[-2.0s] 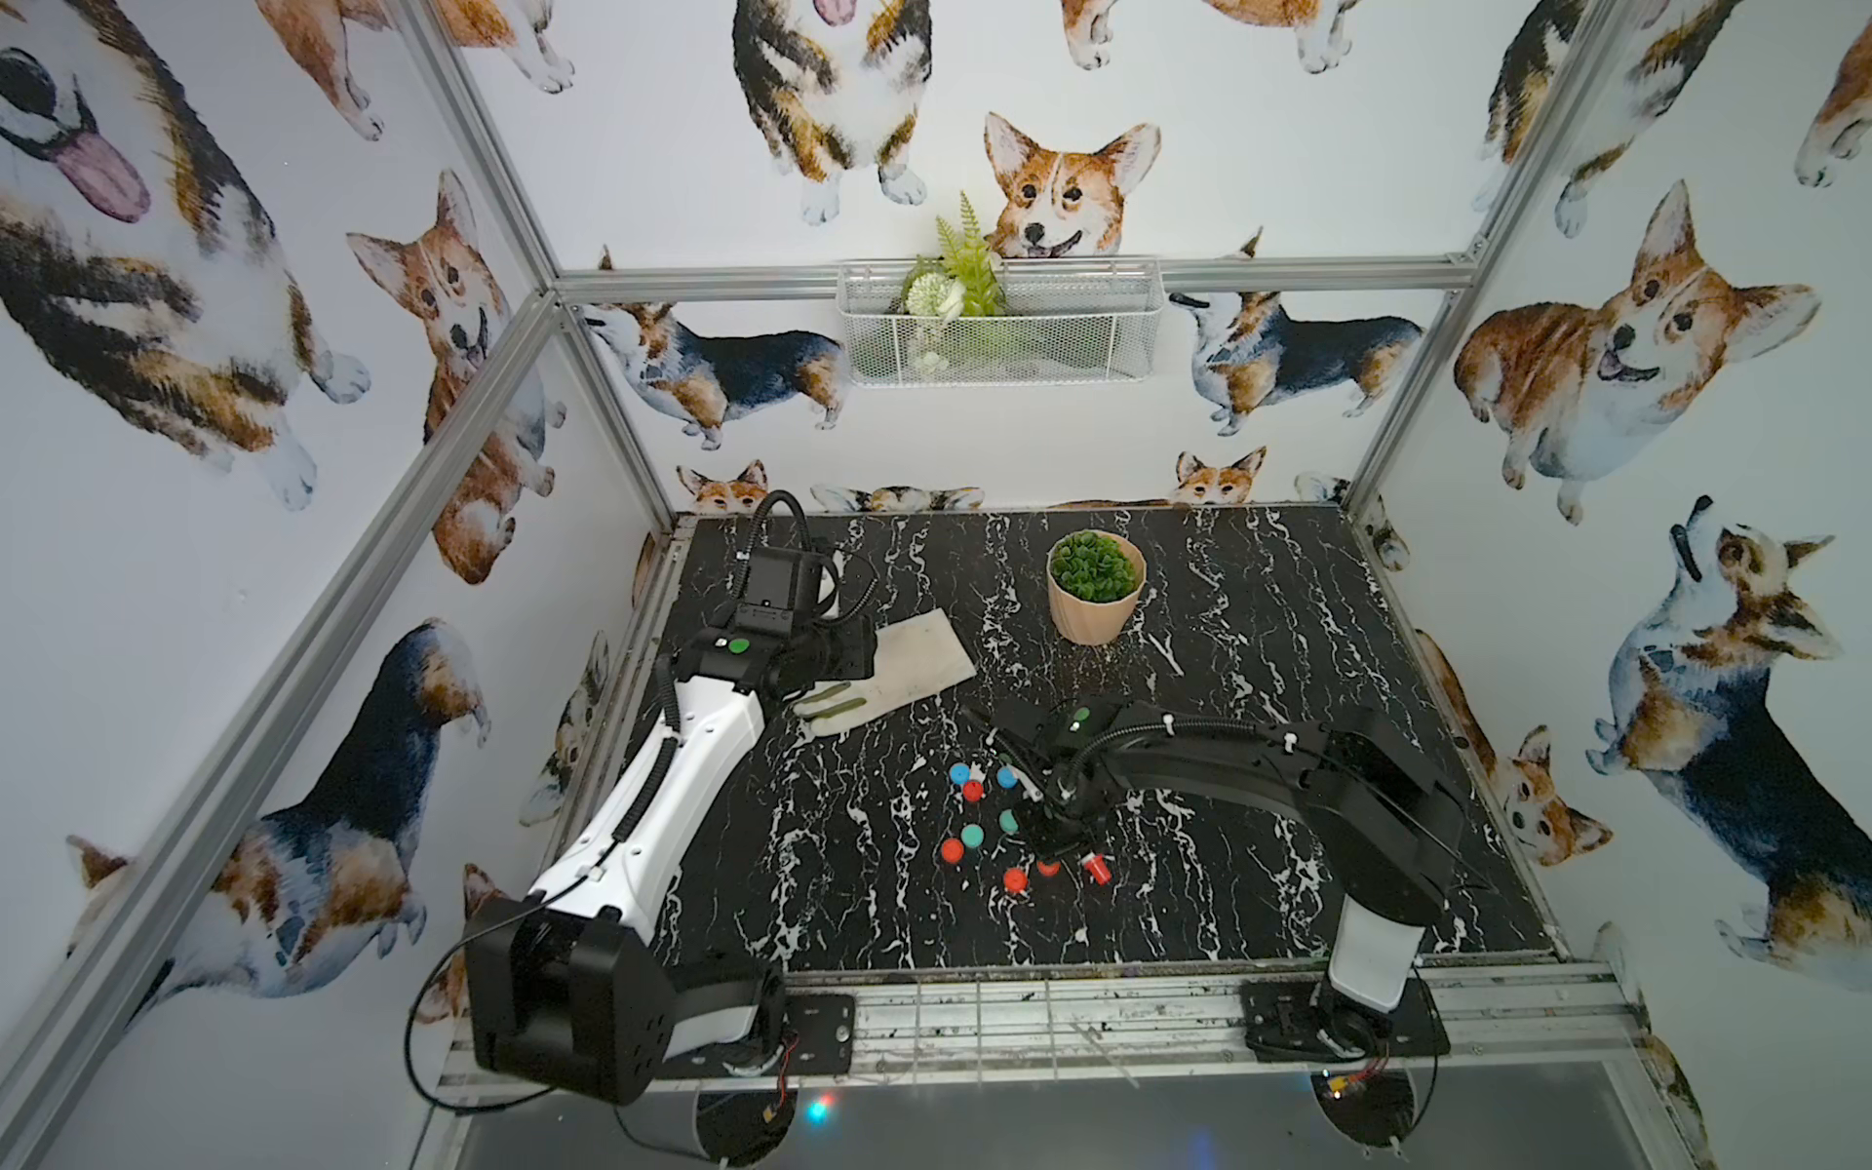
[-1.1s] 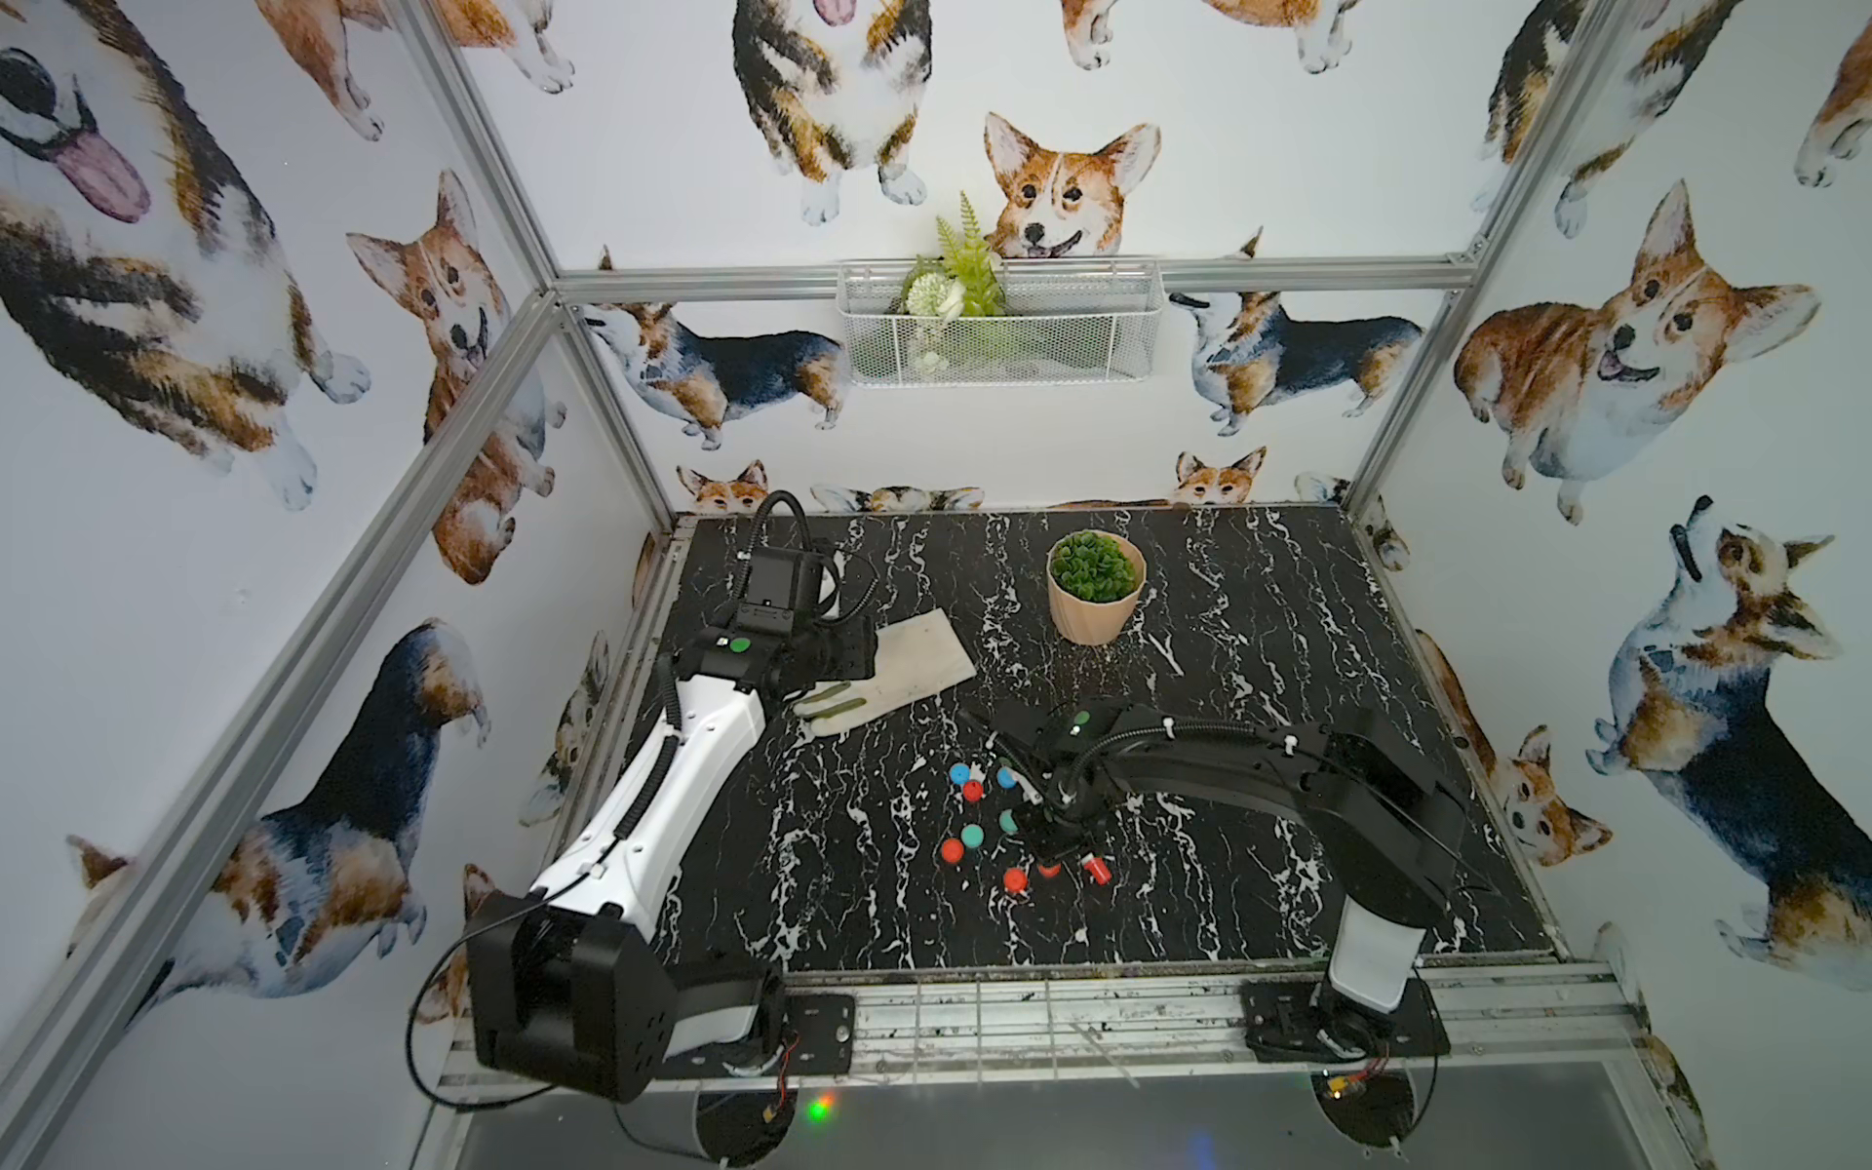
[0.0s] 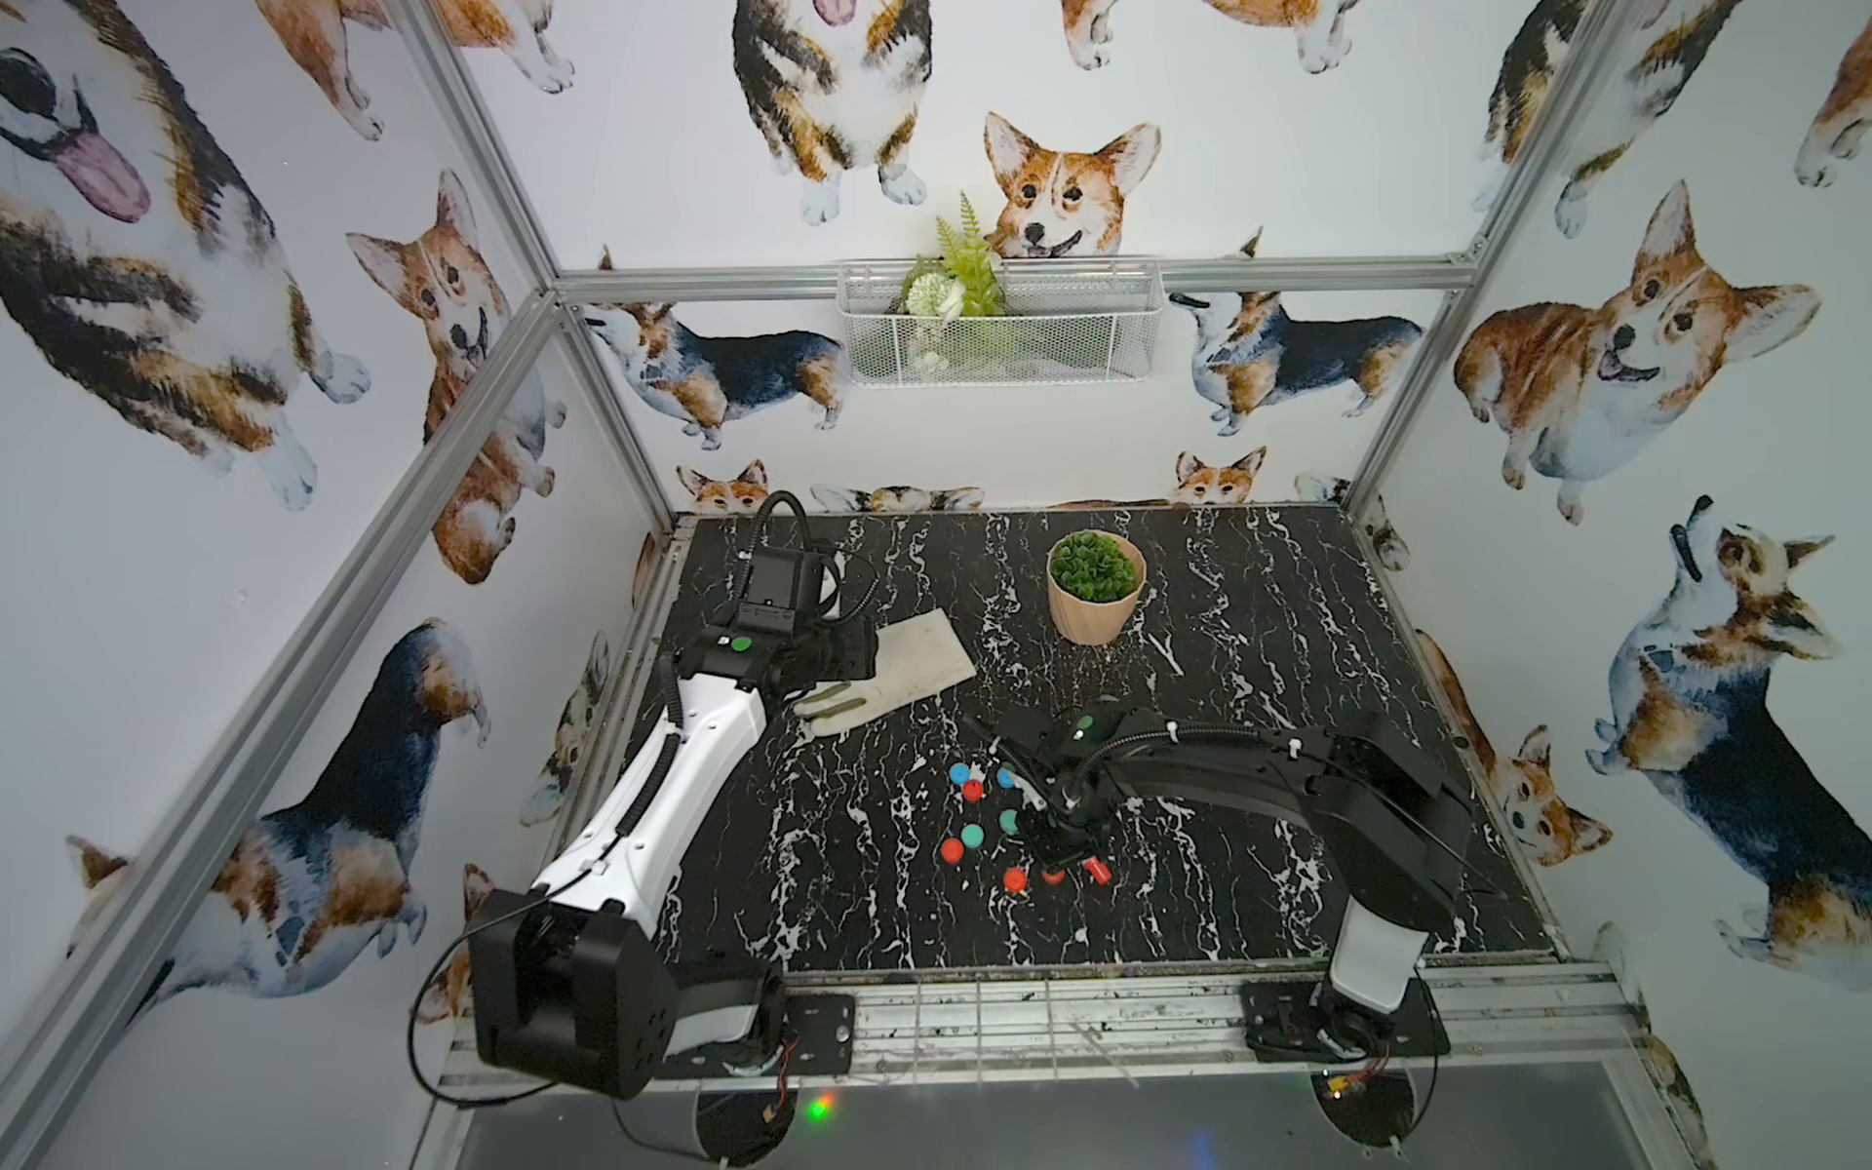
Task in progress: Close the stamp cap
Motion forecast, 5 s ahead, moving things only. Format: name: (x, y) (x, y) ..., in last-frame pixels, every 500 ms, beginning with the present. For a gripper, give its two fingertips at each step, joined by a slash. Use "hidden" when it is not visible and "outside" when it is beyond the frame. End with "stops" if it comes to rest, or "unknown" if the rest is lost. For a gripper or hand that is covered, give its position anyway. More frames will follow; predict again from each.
red stamp: (1053, 872) (1056, 875) (1056, 877) hidden hidden hidden hidden hidden (1244, 807) (1261, 807) (1261, 804)
right gripper: (1047, 869)/(1062, 857) (1050, 875)/(1065, 863) (1050, 877)/(1065, 866) (1048, 877)/(1062, 866) (1040, 877)/(1057, 868) (1038, 877)/(1056, 869) (1061, 835)/(1078, 824) (1178, 804)/(1196, 797) (1235, 804)/(1256, 801) (1252, 801)/(1272, 801) (1252, 799)/(1272, 799)

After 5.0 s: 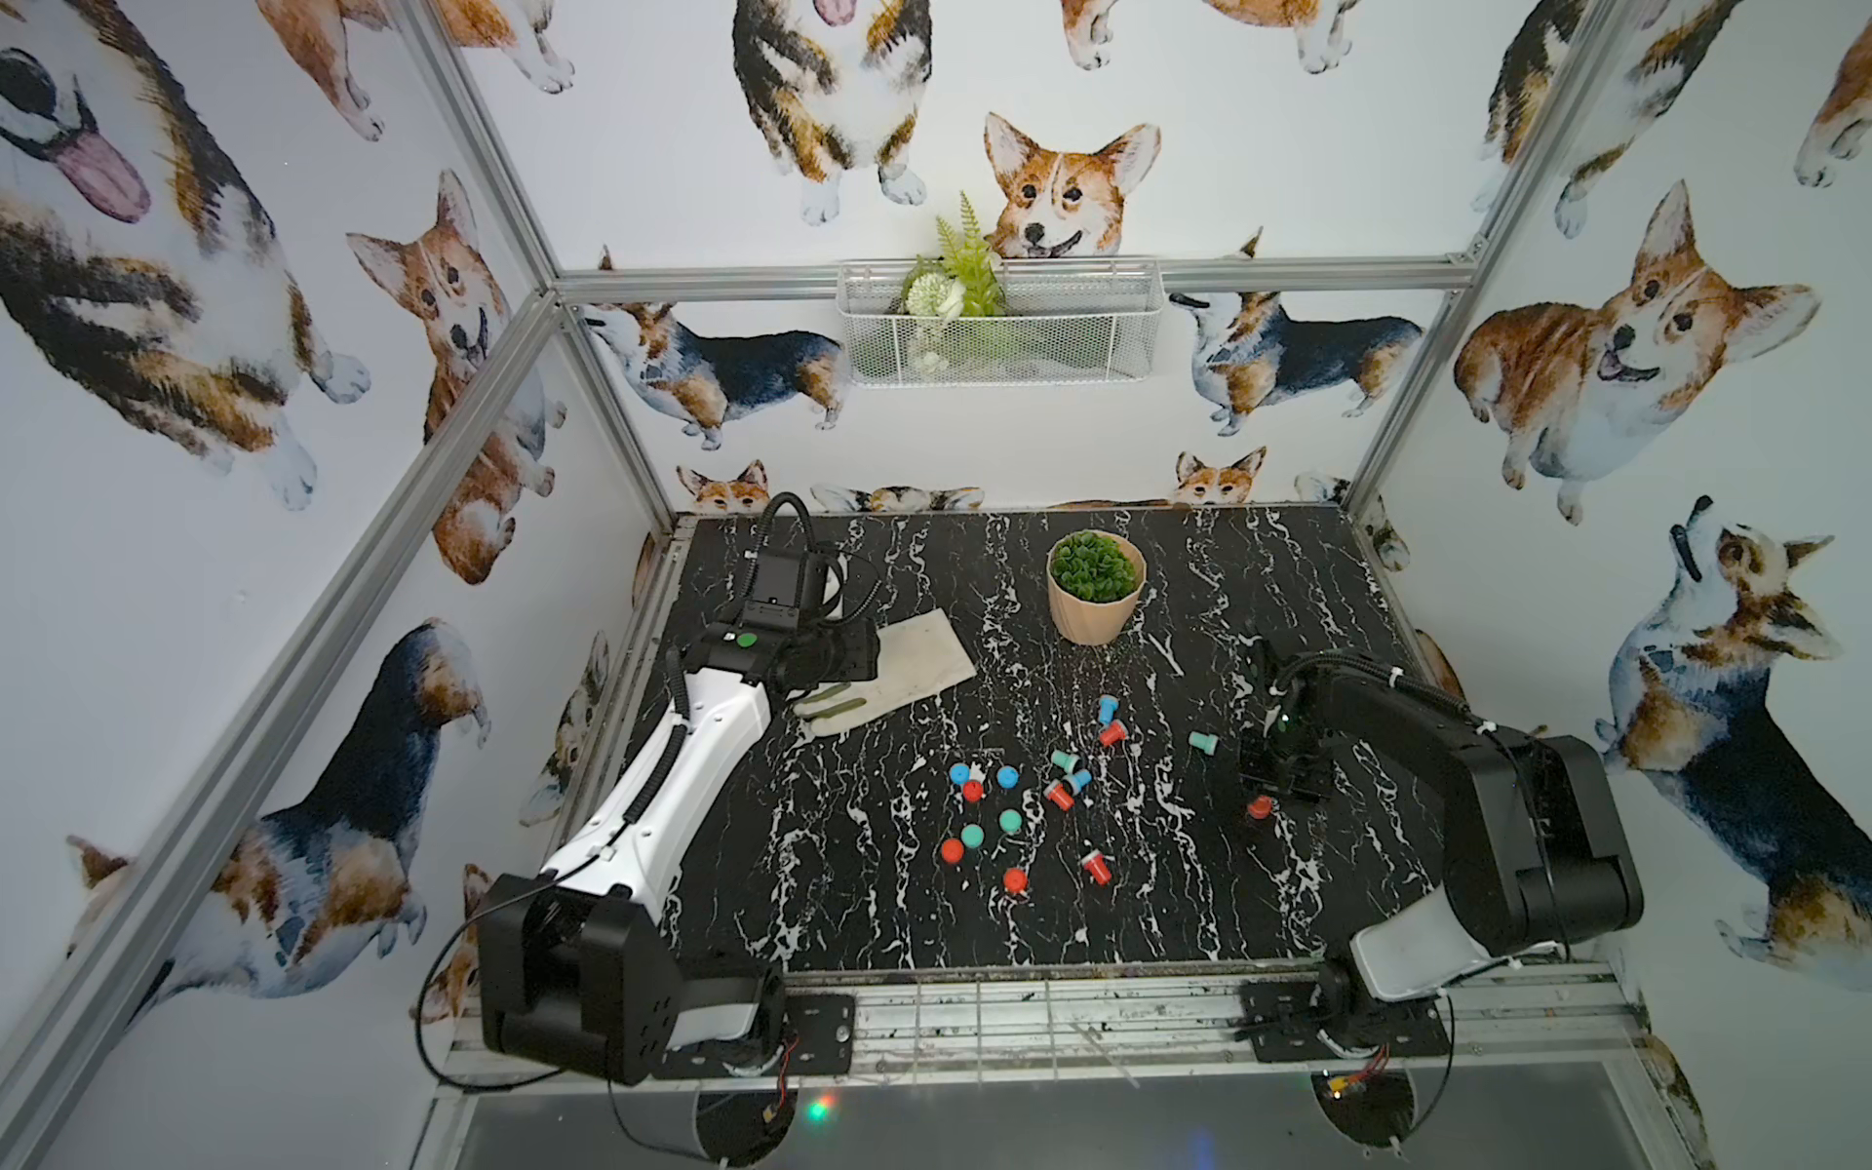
green stamp: (1202, 743) (1202, 743) (1202, 743) (1202, 743) (1202, 743) (1203, 744) (1204, 748) (1205, 751) (1208, 749) (1157, 718) (1104, 676)
left gripper: (872, 670)/(872, 635) (872, 670)/(872, 635) (872, 670)/(872, 635) (872, 670)/(872, 635) (872, 670)/(872, 635) (872, 670)/(872, 635) (872, 670)/(872, 635) (872, 670)/(872, 635) (872, 670)/(872, 635) (907, 672)/(915, 635) (1022, 683)/(1025, 640)
right gripper: (1252, 799)/(1272, 799) (1255, 799)/(1275, 799) (1252, 799)/(1275, 799) (1247, 790)/(1285, 795) (1227, 761)/(1271, 768) (1202, 735)/(1238, 735) (1201, 745)/(1226, 737) (1199, 756)/(1213, 740) (1204, 758)/(1211, 740) (1157, 727)/(1163, 710) (1109, 684)/(1112, 667)

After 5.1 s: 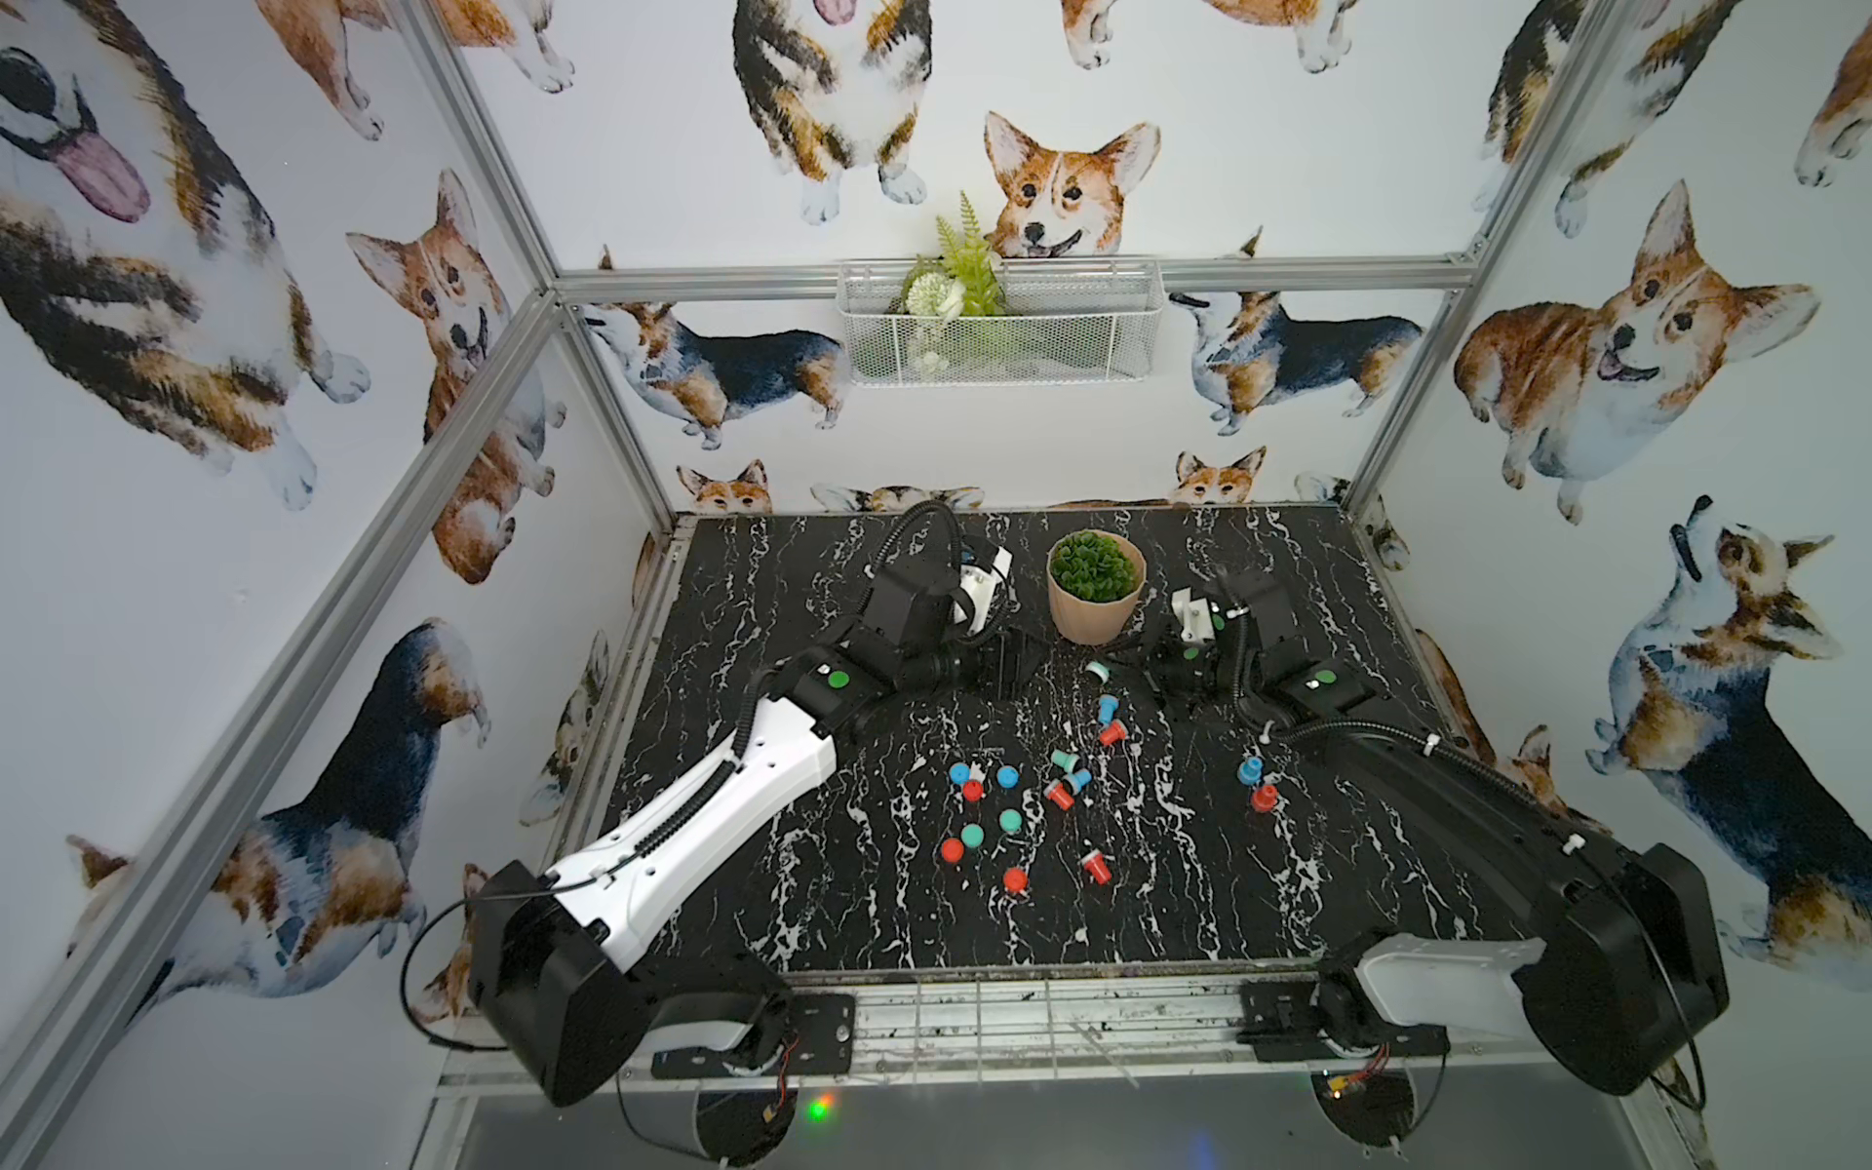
green stamp: (1097, 670) (1100, 649) hidden (1076, 608) (1076, 607) (1076, 606) (1079, 605) (1082, 603) (1086, 606) (1101, 639) (1106, 671)
left gripper: (1038, 684)/(1041, 641) (1079, 673)/(1078, 625) (1090, 659)/(1087, 609) (1088, 651)/(1085, 602) (1086, 638)/(1083, 600) (1082, 621)/(1080, 600) (1082, 617)/(1079, 600) (1085, 614)/(1079, 600) (1087, 618)/(1080, 603) (1097, 650)/(1095, 634) (1099, 683)/(1099, 668)
right gripper: (1103, 679)/(1106, 661) (1099, 648)/(1105, 632) (1089, 626)/(1094, 612) (1084, 620)/(1090, 605) (1082, 616)/(1088, 602) (1082, 614)/(1088, 600) (1085, 620)/(1091, 597) (1088, 634)/(1099, 597) (1159, 613)/(1169, 571) (1170, 646)/(1178, 601) (1120, 711)/(1121, 658)

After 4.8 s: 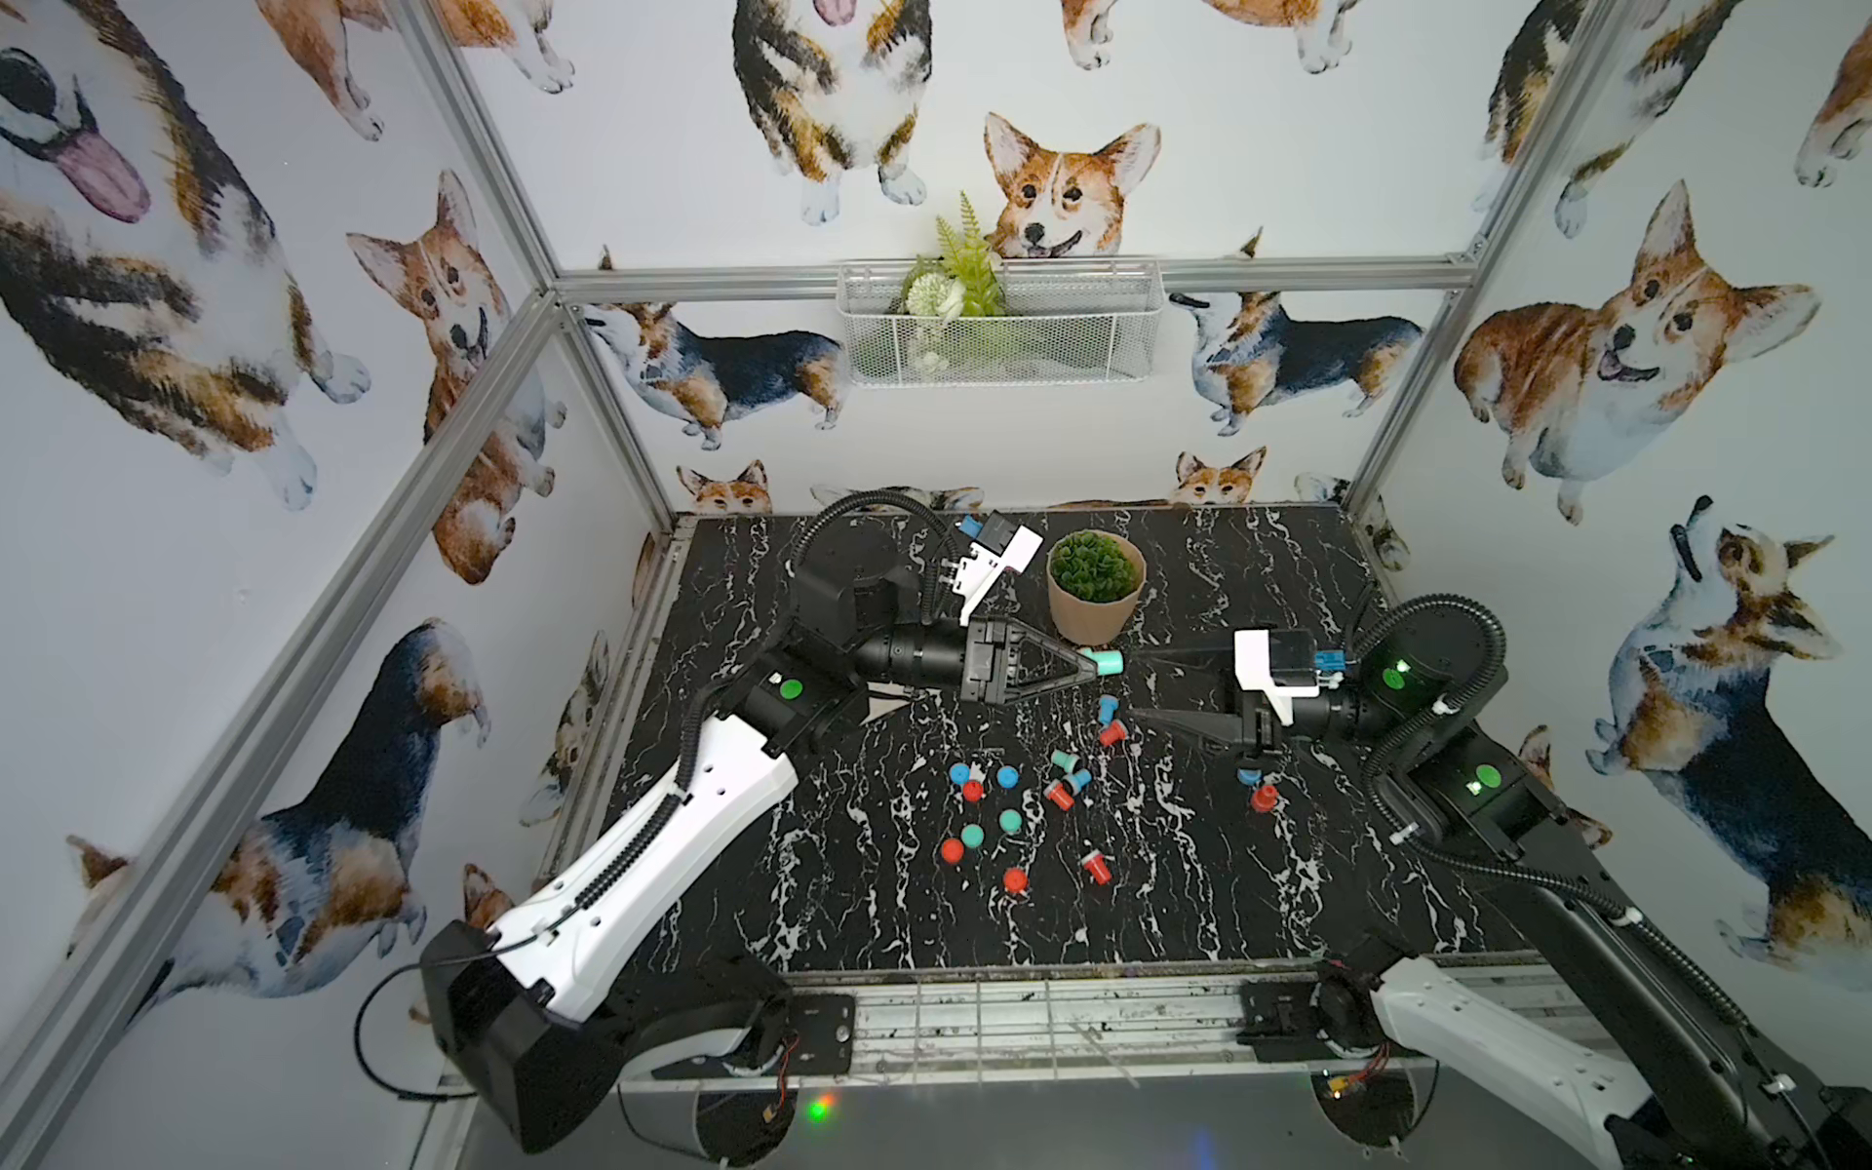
green stamp: (1103, 664) (1112, 684) (1108, 690) (1081, 696) (1029, 714) (1016, 770) (1010, 808) (1011, 815) (1012, 816) hidden hidden
left gripper: (1097, 676)/(1097, 661) (1103, 696)/(1103, 682) (1097, 694)/(1097, 680) (1052, 682)/(1054, 656) (941, 660)/(953, 621) (879, 681)/(888, 643) (856, 692)/(860, 654) stops
right gripper: (1129, 714)/(1129, 655) (1103, 705)/(1106, 664) (1099, 705)/(1104, 675) (1076, 707)/(1081, 685) (1029, 726)/(1036, 708) (1014, 779)/(1027, 764) (1002, 812)/(1019, 803) (1002, 818)/(1020, 809) (1003, 819)/(1021, 810) stops

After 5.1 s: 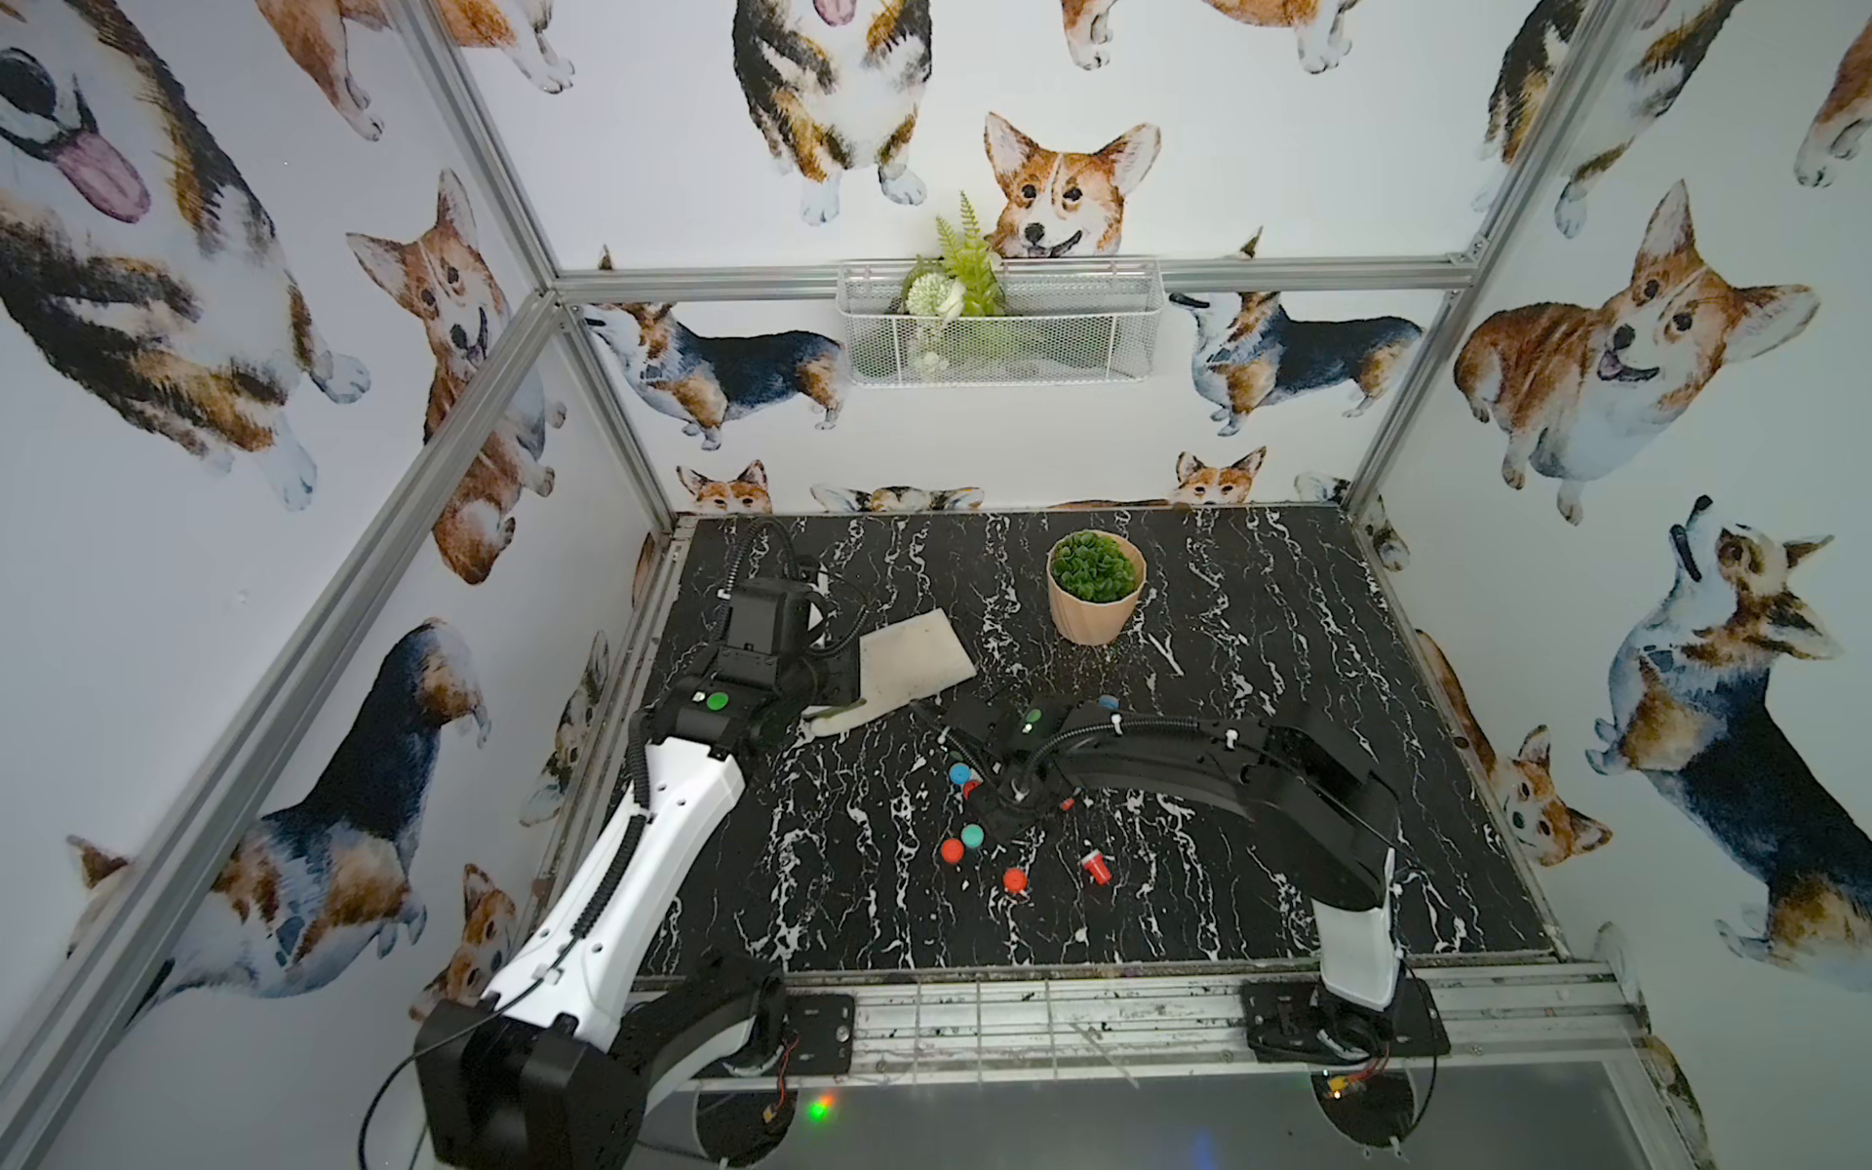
right gripper: (1006, 834)/(1024, 822) (1040, 783)/(1057, 772) (1139, 745)/(1157, 737) (1214, 741)/(1234, 740) (1227, 738)/(1247, 738) (1226, 739)/(1248, 739) (1221, 740)/(1253, 742) (1222, 723)/(1261, 728) (1179, 746)/(1215, 741) (1119, 786)/(1148, 766) (1090, 819)/(1115, 795)

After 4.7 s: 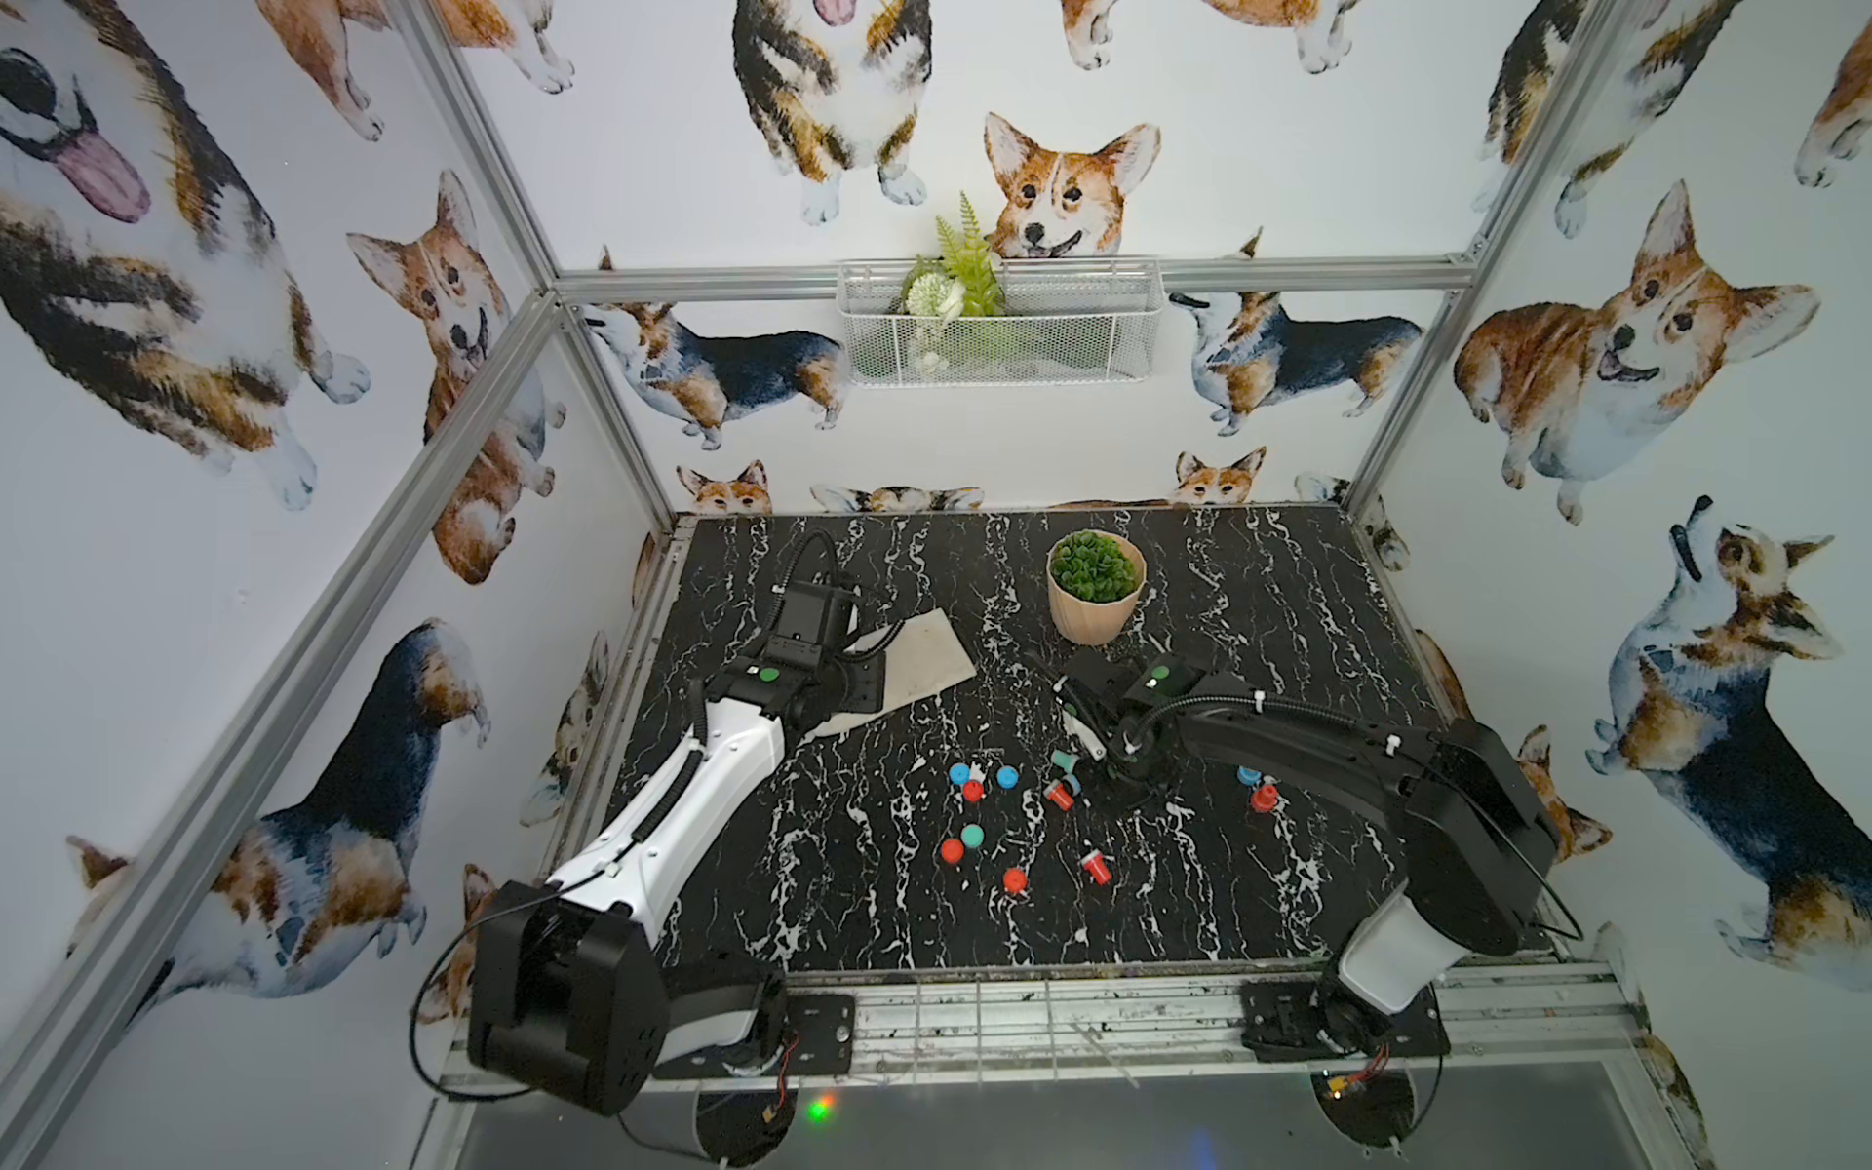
red stamp with white end: (1097, 866) hidden hidden hidden hidden (1079, 763) (1083, 761) (1087, 760) (1091, 758) (1091, 758) (1093, 740)
left gripper: (875, 702)/(880, 664) (876, 700)/(882, 662) (877, 697)/(883, 659) (898, 704)/(905, 665) (949, 725)/(958, 682) (1000, 746)/(1012, 699) (1028, 759)/(1040, 714) (1055, 771)/(1069, 728) (1082, 784)/(1097, 743) (1085, 772)/(1094, 746) (1097, 755)/(1104, 733)
right gripper: (1091, 804)/(1117, 778) (1090, 833)/(1113, 810) (1089, 861)/(1108, 841) (1086, 861)/(1103, 843) (1081, 819)/(1095, 802) (1076, 778)/(1088, 760) (1081, 775)/(1092, 758) (1086, 772)/(1096, 755) (1091, 769)/(1100, 752) (1091, 769)/(1100, 752) (1101, 765)/(1117, 736)

